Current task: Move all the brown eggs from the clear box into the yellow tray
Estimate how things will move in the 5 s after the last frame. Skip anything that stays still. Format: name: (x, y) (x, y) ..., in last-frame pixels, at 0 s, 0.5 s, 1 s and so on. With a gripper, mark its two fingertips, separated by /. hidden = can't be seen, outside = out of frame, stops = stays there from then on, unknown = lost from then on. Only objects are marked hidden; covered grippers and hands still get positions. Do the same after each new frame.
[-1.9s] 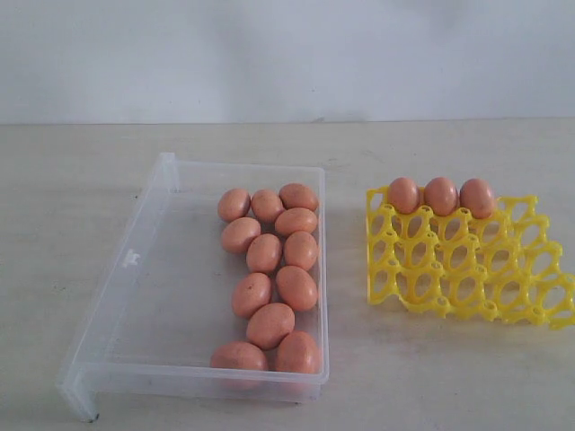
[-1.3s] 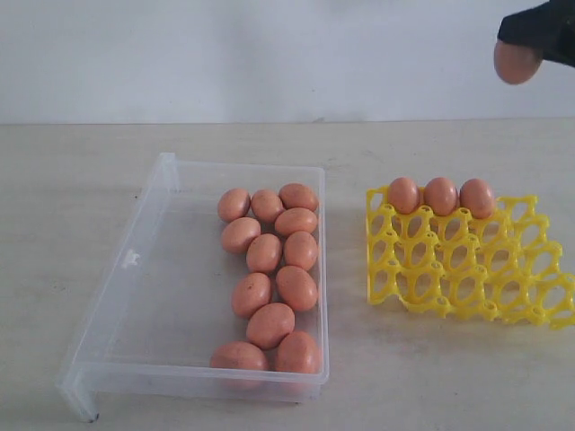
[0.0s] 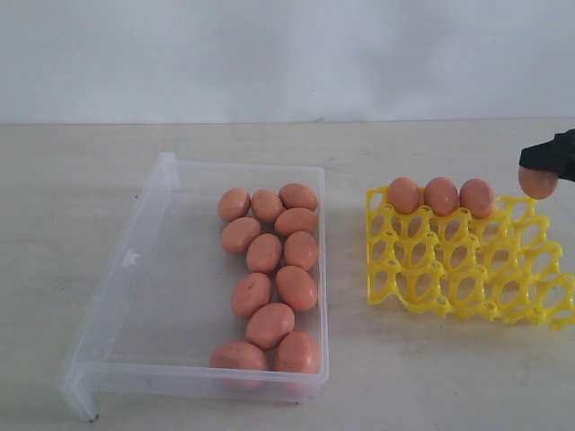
brown egg: (538, 177) (526, 193) (524, 191) (517, 203) (517, 203) (517, 203) (517, 203) (517, 203) (517, 203) hidden hidden
brown egg: (252, 295) (252, 295) (252, 295) (252, 295) (252, 295) (252, 295) (252, 295) (252, 295) (252, 295) (242, 294) (231, 258)
robot's right gripper: (527, 156)/(552, 164) (516, 173)/(540, 181) (514, 172)/(538, 179) (513, 172)/(539, 178) (534, 109)/(550, 119) outside (257, 45)/(257, 45) (222, 233)/(227, 230) (211, 265)/(262, 247) (216, 303)/(269, 296) (218, 304)/(259, 293)

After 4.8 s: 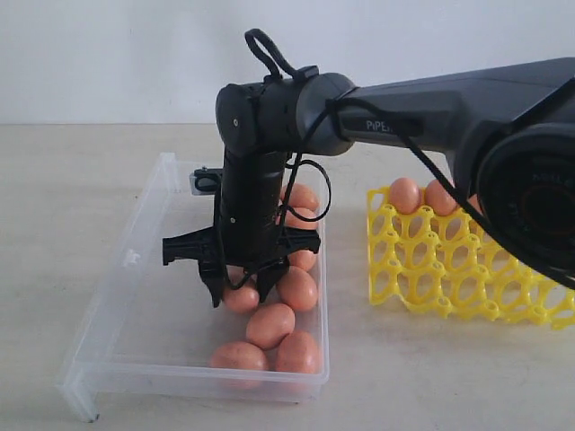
brown egg: (240, 290) (218, 209) (197, 128) (352, 79) (443, 81) (419, 193) (417, 206) (415, 206) (414, 208) (414, 202) (411, 210)
robot's right gripper: (216, 301)/(259, 296) (201, 260)/(236, 239) (161, 134)/(206, 119) (429, 45)/(478, 53) (417, 62)/(432, 79) (394, 203)/(414, 201) (386, 205)/(412, 193) (391, 210)/(419, 201) (391, 207)/(419, 197) (392, 200)/(421, 192) (389, 200)/(425, 190)

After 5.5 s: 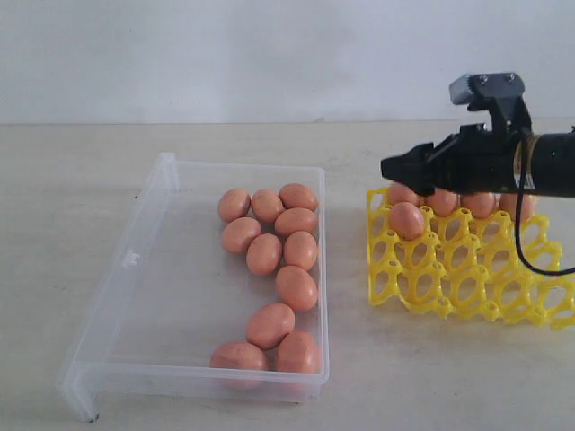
brown egg: (296, 288) (296, 288) (296, 288) (296, 289) (296, 290) (295, 293) (273, 271) (207, 210) (287, 127) (498, 71) (456, 202)
robot's right gripper: (385, 170)/(421, 162) (276, 30)/(276, 30) (232, 214)/(234, 212) (256, 285)/(297, 250) (266, 296)/(304, 261) (266, 302)/(303, 273) (268, 299)/(300, 274) (184, 208)/(222, 191) (218, 104)/(259, 110) (505, 51)/(516, 72) (435, 185)/(461, 184)

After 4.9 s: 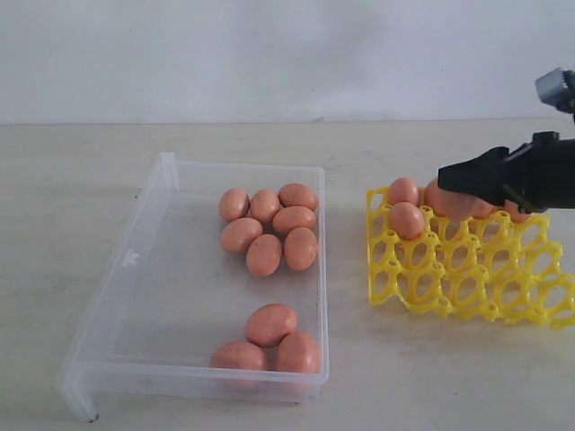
brown egg: (458, 198) (449, 218) (447, 206) (447, 211) (447, 217) (448, 221) stops
robot's right gripper: (442, 175)/(466, 177) (430, 203)/(458, 197) (428, 192)/(455, 184) (423, 202)/(450, 192) (429, 198)/(457, 189) (425, 199)/(460, 187) (411, 150)/(444, 143) outside (325, 39)/(325, 38) (257, 241)/(261, 224) (249, 317)/(250, 268)

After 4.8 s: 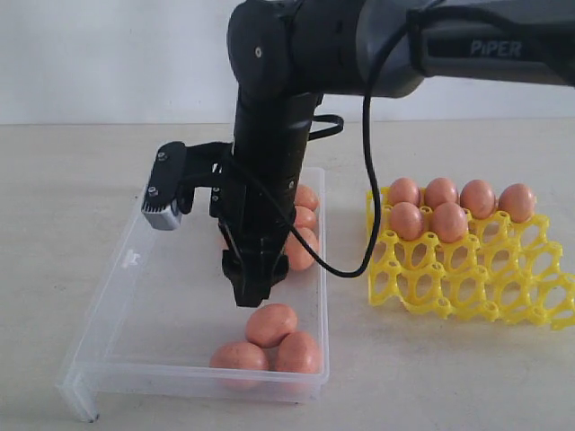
brown egg: (270, 325) (270, 325) (272, 321) (242, 219) (204, 110) (443, 93) (549, 125) (539, 155) (514, 185) (489, 214) (490, 212)
brown egg: hidden hidden hidden hidden (255, 267) (243, 279) stops
brown egg: (241, 235) hidden hidden hidden (247, 236) (262, 247) (266, 249) stops
robot's right gripper: (247, 303)/(248, 253) (253, 328)/(253, 279) (266, 353)/(264, 306) (240, 300)/(252, 265) (164, 109)/(205, 86) (388, 67)/(427, 86) (564, 51)/outside (493, 178)/(511, 184) (479, 181)/(508, 180) (473, 198)/(501, 199) (476, 191)/(508, 194)

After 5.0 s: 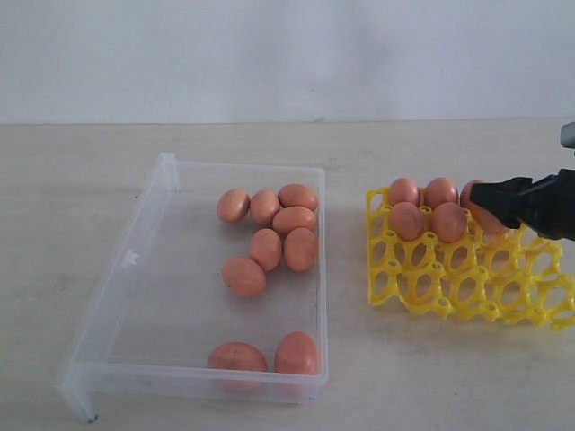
brown egg: (490, 212) (490, 227) (490, 227) (490, 227) (490, 227) (490, 227) hidden hidden (490, 227) (490, 227) hidden
brown egg: (244, 277) (244, 277) (244, 277) (244, 277) (244, 277) (244, 277) (246, 281) (247, 279) (214, 175) hidden hidden
robot's right gripper: (476, 191)/(508, 194) (475, 188)/(512, 191) (475, 69)/(476, 70) outside (222, 132)/(222, 132) (200, 249)/(233, 222) (215, 277)/(249, 250) (233, 301)/(262, 278) (195, 206)/(228, 185) (131, 27)/(181, 22) (268, 20)/(314, 42)

